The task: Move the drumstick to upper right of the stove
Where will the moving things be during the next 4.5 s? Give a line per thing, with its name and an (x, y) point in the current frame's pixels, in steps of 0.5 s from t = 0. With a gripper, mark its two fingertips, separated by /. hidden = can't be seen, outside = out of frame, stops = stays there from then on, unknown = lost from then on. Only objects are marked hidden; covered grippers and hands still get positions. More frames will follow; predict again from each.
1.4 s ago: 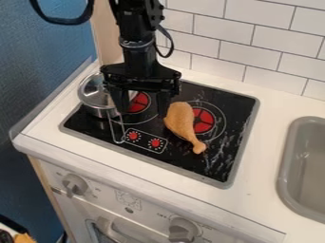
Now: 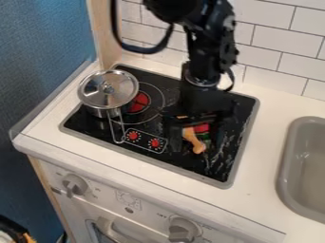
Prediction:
toy chicken drumstick: (183, 124) (182, 124) (185, 121) (180, 114) (183, 100) (206, 83) (233, 87) (241, 97) (244, 96) (247, 95)
black robot gripper: (176, 151)/(217, 149) (186, 156)/(226, 150) (198, 155)/(216, 150) (186, 148)/(206, 145) (180, 130)/(199, 133) (184, 102)/(198, 109) (199, 100)/(204, 107) (208, 99)/(204, 108) (211, 96)/(204, 111) (215, 93)/(204, 114)

